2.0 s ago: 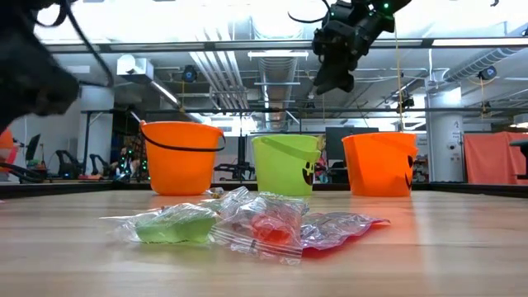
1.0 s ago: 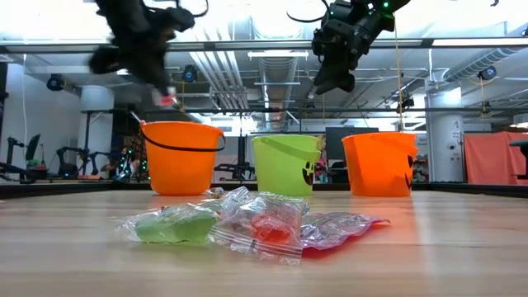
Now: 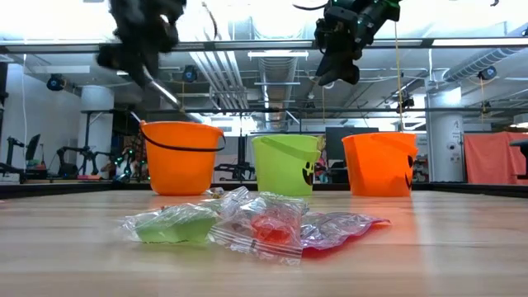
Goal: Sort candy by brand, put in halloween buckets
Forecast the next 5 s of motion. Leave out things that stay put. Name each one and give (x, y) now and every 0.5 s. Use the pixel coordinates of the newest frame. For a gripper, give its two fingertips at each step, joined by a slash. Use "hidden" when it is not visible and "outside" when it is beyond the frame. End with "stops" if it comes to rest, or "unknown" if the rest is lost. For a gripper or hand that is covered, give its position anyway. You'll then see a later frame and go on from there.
small brown wrapped candy: hidden hidden hidden hidden (170, 198) (206, 199) (207, 199) (210, 199) (239, 131) (273, 99) hidden
robot's left gripper: (145, 86)/(154, 78) outside outside outside (189, 54)/(189, 54) (208, 56)/(208, 56) (179, 11)/(179, 11) (157, 12)/(157, 12) (90, 78)/(90, 78) (6, 157)/(14, 154) outside/(12, 180)
robot's right gripper: (318, 76)/(320, 84) (323, 85)/(324, 93) (329, 78)/(330, 87) (369, 16)/(367, 32) (484, 29)/(486, 43) (313, 64)/(311, 77) (228, 147)/(227, 156) (230, 204)/(229, 205) (244, 129)/(244, 130) (290, 88)/(290, 88) (293, 115)/(298, 119)

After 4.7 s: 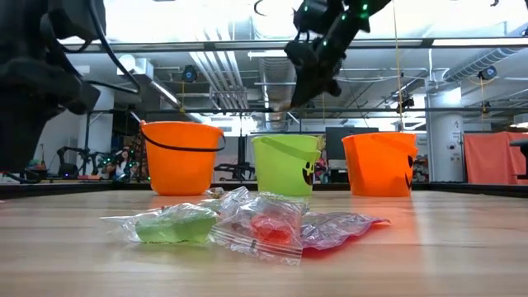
flat red candy packet: (1, 201) hidden hidden (71, 120) hidden hidden hidden hidden hidden hidden hidden
robot's left gripper: (3, 171)/(16, 168) outside outside (78, 149)/(78, 149) outside outside outside outside (189, 34)/(194, 18) (165, 48)/(158, 23) (188, 140)/(183, 122)
robot's right gripper: (294, 105)/(295, 106) (292, 107)/(298, 113) (288, 100)/(294, 107) (295, 91)/(300, 98) outside/(233, 2) outside outside (279, 64)/(279, 65) (368, 126)/(371, 125) (360, 123)/(370, 122) (347, 85)/(354, 89)

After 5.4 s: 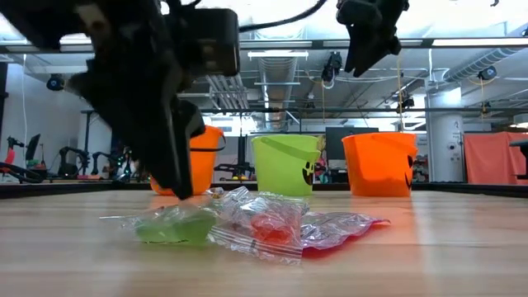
green jelly candy in clear wrapper: (193, 221) (202, 214) (214, 98) (201, 82) hidden hidden hidden hidden hidden hidden hidden
small brown wrapped candy: (214, 193) (214, 193) (214, 193) (214, 193) (214, 193) (214, 193) (214, 193) (214, 193) (215, 185) (216, 173) (217, 160)
robot's left gripper: (183, 196)/(169, 187) (182, 233)/(178, 233) (201, 118)/(201, 118) (206, 52)/(206, 52) (167, 117)/(167, 117) (164, 140)/(165, 139) (165, 137)/(170, 134) (182, 45)/(185, 37) (154, 0)/outside outside (156, 3)/outside
robot's right gripper: (348, 73)/(355, 77) (355, 85)/(361, 89) (355, 85)/(361, 89) (316, 59)/(322, 69) (292, 96)/(301, 106) (290, 107)/(300, 118) (285, 100)/(295, 112) (228, 69)/(240, 87) (207, 142)/(228, 148) (201, 196)/(223, 196) (213, 195)/(216, 195)

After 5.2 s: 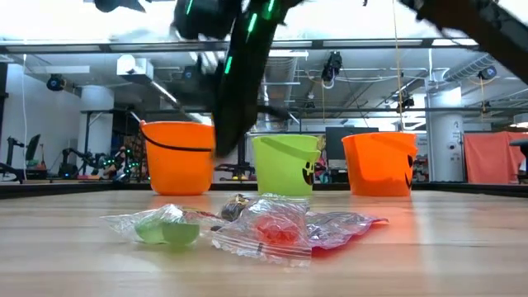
small brown wrapped candy: (217, 155) (274, 83) (283, 112) hidden hidden hidden hidden hidden hidden hidden hidden
brown and gold wrapped candy: (238, 208) (238, 208) (238, 208) (238, 208) (238, 208) (238, 208) (241, 190) (253, 142) (273, 79) (279, 105) hidden
robot's left gripper: (149, 12)/(152, 2) (138, 30)/(135, 15) (166, 31)/(163, 18) (190, 9)/outside (210, 114)/(200, 95) (237, 193)/(221, 196) (239, 213)/(236, 214) (230, 117)/(230, 117) (265, 80)/(265, 80) (278, 105)/(278, 105) (275, 115)/(279, 113)
robot's right gripper: (224, 158)/(225, 158) (290, 83)/(290, 83) (293, 110)/(295, 112) (298, 76)/(305, 86) (318, 28)/(323, 43) (343, 30)/(349, 48) (343, 30)/(348, 49) (343, 31)/(348, 49) (337, 42)/(345, 57) (335, 49)/(345, 63) (336, 49)/(346, 63)

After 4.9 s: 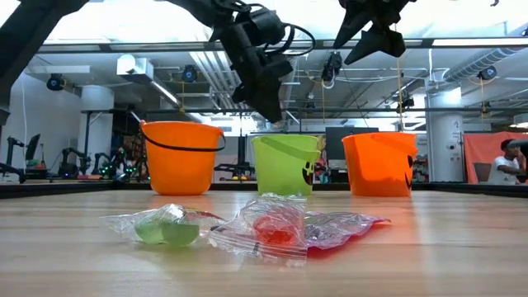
green jelly candy in clear wrapper: (163, 225) (163, 225) (163, 225) (163, 225) (155, 226) (147, 228) stops
flat red candy packet: (332, 229) (332, 229) (332, 229) (332, 229) (321, 225) (317, 201) (348, 103) hidden hidden hidden hidden
red jelly candy in clear wrapper: (265, 231) (265, 231) (265, 231) (265, 231) (251, 234) (238, 237) stops
robot's left gripper: (274, 119)/(278, 117) (255, 78)/(260, 74) (223, 31)/(227, 26) outside outside outside outside outside outside (149, 113)/(124, 109) (166, 183)/(103, 189)
robot's right gripper: (336, 50)/(346, 63) (351, 50)/(357, 68) (356, 71)/(335, 90) (364, 170)/(330, 171) (357, 246)/(334, 239) (340, 175)/(339, 176) (361, 98)/(362, 98) (378, 128)/(381, 128) (366, 119)/(378, 120) (357, 100)/(372, 105) (362, 100)/(377, 105)

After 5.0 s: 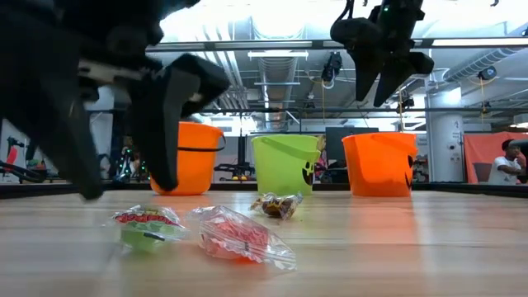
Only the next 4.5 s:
green jelly candy in clear wrapper: (147, 228) (162, 221) (137, 196) (180, 103) (184, 92) hidden hidden hidden hidden hidden
robot's left gripper: (166, 183)/(103, 189) (173, 231)/(126, 243) (134, 232)/(132, 232) (180, 94)/(180, 94) (177, 86)/(177, 86) (173, 113)/(177, 112) (183, 90)/(191, 85) (178, 41)/(185, 32) (171, 26)/(177, 16) (163, 20)/(168, 8)
robot's right gripper: (362, 100)/(377, 105) (363, 100)/(378, 106) (363, 101)/(378, 106) (362, 100)/(376, 105) (358, 99)/(370, 104) (358, 99)/(370, 104) (356, 97)/(370, 104) (304, 49)/(318, 71) (285, 132)/(305, 148) (284, 193)/(304, 198)

